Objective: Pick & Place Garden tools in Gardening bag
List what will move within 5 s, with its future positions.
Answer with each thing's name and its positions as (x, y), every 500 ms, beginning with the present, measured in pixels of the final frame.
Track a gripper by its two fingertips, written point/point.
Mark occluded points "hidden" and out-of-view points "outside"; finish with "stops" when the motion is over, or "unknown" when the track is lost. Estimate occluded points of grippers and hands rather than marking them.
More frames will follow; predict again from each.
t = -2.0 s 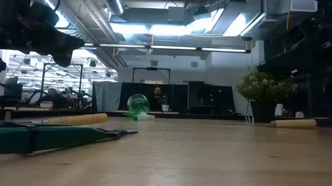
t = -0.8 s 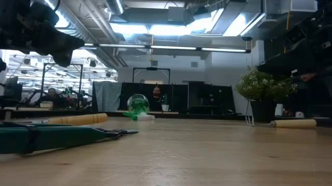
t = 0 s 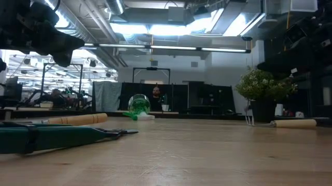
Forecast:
robot's right gripper: (265, 58)/(258, 63) (261, 51)/(256, 61) (253, 51)/(250, 59) (260, 62)/(258, 68) (259, 66)/(258, 71) (253, 71)/(253, 74) (255, 72)/(254, 75) (268, 89)/(266, 90) (275, 108)/(269, 108) (283, 123)/(271, 119) (284, 126)/(275, 124)

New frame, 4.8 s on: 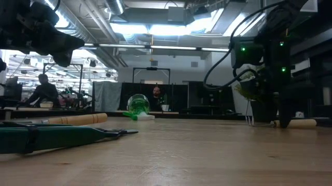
hand rake with wooden handle: (282, 122) (283, 122) (284, 122) (265, 114) (258, 75) (253, 36) (250, 6) hidden hidden hidden hidden
robot's right gripper: (285, 126)/(273, 123) (283, 126)/(278, 125) (281, 126)/(278, 125) (255, 110)/(254, 111) (244, 67)/(244, 70) (242, 26)/(242, 30) outside/(238, 1) outside outside outside outside

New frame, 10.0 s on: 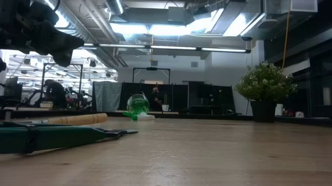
robot's left gripper: (83, 44)/(82, 43) (83, 44)/(82, 43) (83, 44)/(82, 43) (83, 44)/(82, 43) (83, 44)/(82, 43) (85, 46)/(85, 45) (92, 49)/(92, 49) (100, 50)/(100, 50) (127, 30)/(127, 30) (133, 43)/(133, 43) (137, 55)/(138, 54)
robot's right gripper: outside outside/(261, 6) outside/(234, 15) (225, 25)/(224, 34) (227, 25)/(225, 34) (227, 27)/(226, 36) (227, 28)/(226, 37) (222, 32)/(223, 39) (221, 34)/(222, 40) (225, 30)/(224, 38) (225, 30)/(224, 38)

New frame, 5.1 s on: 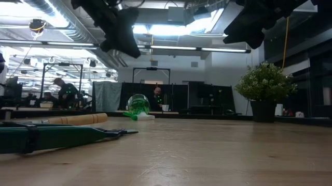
green spray bottle: (139, 108) (139, 108) (139, 108) (139, 108) (138, 108) (134, 108) (125, 108) (118, 108) (113, 107) stops
robot's left gripper: (137, 59)/(138, 57) (134, 85)/(136, 84) (130, 100)/(129, 102) (128, 112)/(126, 114) (132, 112)/(130, 114) (129, 116)/(127, 118) (126, 120)/(126, 120) (127, 115)/(126, 116) (120, 87)/(117, 89) (99, 85)/(96, 87) (97, 86)/(93, 88)
robot's right gripper: (225, 30)/(224, 38) (224, 31)/(224, 39) (224, 31)/(224, 39) (224, 31)/(224, 39) (224, 31)/(224, 39) (225, 31)/(224, 39) (225, 31)/(224, 39) (225, 30)/(225, 39) (225, 31)/(225, 39) (224, 33)/(224, 40) (200, 68)/(202, 72)

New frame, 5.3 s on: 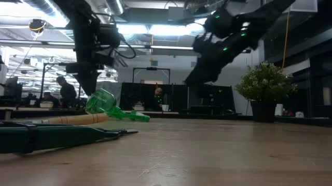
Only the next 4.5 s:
green spray bottle: (112, 106) (118, 107) (126, 107) (137, 107) stops
robot's left gripper: (93, 94)/(89, 95) (100, 97)/(97, 99) (109, 97)/(106, 99) (116, 112)/(112, 115) (116, 109)/(109, 112) (109, 106)/(97, 107) (111, 73)/(105, 73) (133, 70)/(133, 67) (139, 84)/(138, 81) (133, 97)/(128, 95)
robot's right gripper: (184, 81)/(185, 84) (168, 101)/(169, 101) (160, 113)/(161, 113) (160, 118)/(162, 118) (168, 118)/(168, 119) (182, 117)/(181, 118) (193, 116)/(191, 117) (193, 75)/(192, 79) (201, 51)/(199, 56) (201, 49)/(199, 54)

